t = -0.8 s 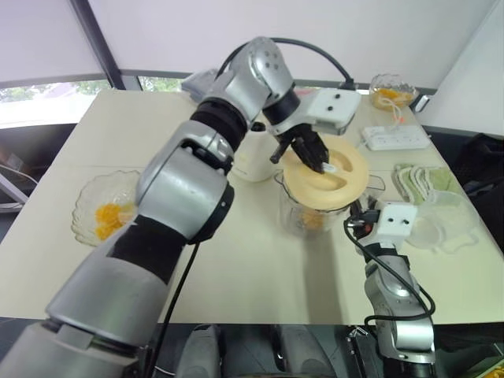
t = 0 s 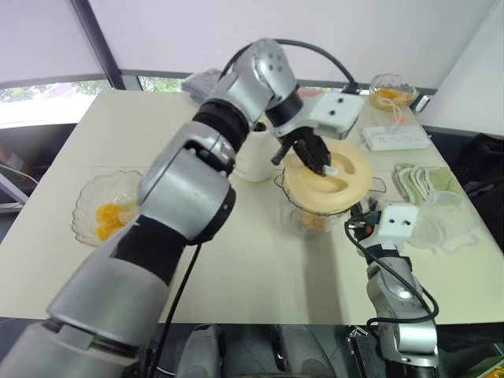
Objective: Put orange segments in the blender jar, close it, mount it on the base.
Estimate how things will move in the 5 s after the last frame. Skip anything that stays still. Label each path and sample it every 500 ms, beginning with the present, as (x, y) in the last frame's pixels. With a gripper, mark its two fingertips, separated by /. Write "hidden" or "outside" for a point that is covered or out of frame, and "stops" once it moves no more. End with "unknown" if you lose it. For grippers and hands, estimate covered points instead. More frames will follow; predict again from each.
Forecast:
yellow blender lid: (328, 176) (320, 178) (318, 181) (319, 183) (320, 182) (320, 181) (320, 181) (318, 180) (312, 179) stops
clear blender jar: (317, 202) (315, 201) (315, 202) (316, 203) (316, 202) (316, 203) (316, 203) (314, 202) (309, 201) stops
left gripper: (324, 176)/(330, 168) (316, 178)/(322, 170) (315, 183)/(321, 174) (316, 185)/(322, 175) (317, 183)/(322, 174) (318, 181)/(321, 172) (320, 180)/(321, 171) (319, 181)/(320, 169) (317, 188)/(316, 158) (315, 157)/(304, 132) (288, 98)/(265, 80)
right gripper: (357, 197)/(365, 195) (355, 194)/(364, 192) (355, 195)/(364, 193) (356, 196)/(364, 194) (355, 195)/(364, 194) (355, 195)/(364, 194) (355, 196)/(364, 194) (353, 194)/(362, 193) (349, 193)/(357, 191) (346, 190)/(355, 188) (348, 187)/(357, 186)

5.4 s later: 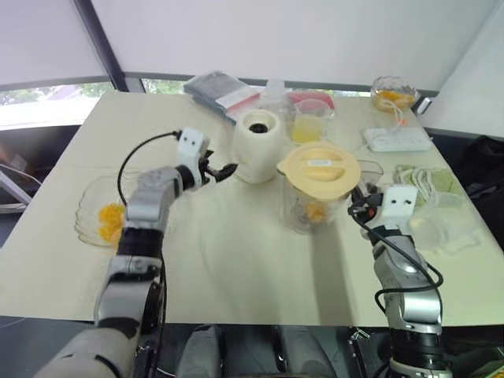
yellow blender lid: (320, 169) (325, 160) (346, 104) (340, 15) (279, 16) (264, 18) (264, 25) (264, 36) (256, 37) stops
clear blender jar: (316, 194) (320, 186) (335, 137) (326, 68) (274, 72) (261, 73) (261, 77) (261, 85) stops
orange segments: (315, 211) (317, 203) (332, 158) (323, 97) (276, 97) (266, 98) (266, 103) (267, 110) stops
left gripper: (238, 165)/(213, 152) (246, 187)/(220, 172) (251, 196)/(227, 183) (247, 205)/(222, 192) (241, 207)/(216, 195) (237, 211)/(212, 199) (235, 213)/(210, 201) (235, 212)/(210, 200) (238, 215)/(212, 203) (237, 217)/(211, 204) (231, 212)/(204, 199)
right gripper: (356, 183)/(365, 181) (360, 176)/(369, 174) (379, 128)/(387, 127) (374, 57)/(383, 56) (318, 56)/(326, 55) (304, 57)/(313, 55) (303, 63)/(312, 61) (302, 73)/(310, 71) (296, 84)/(315, 81) (299, 104)/(330, 101) (317, 158)/(354, 153)

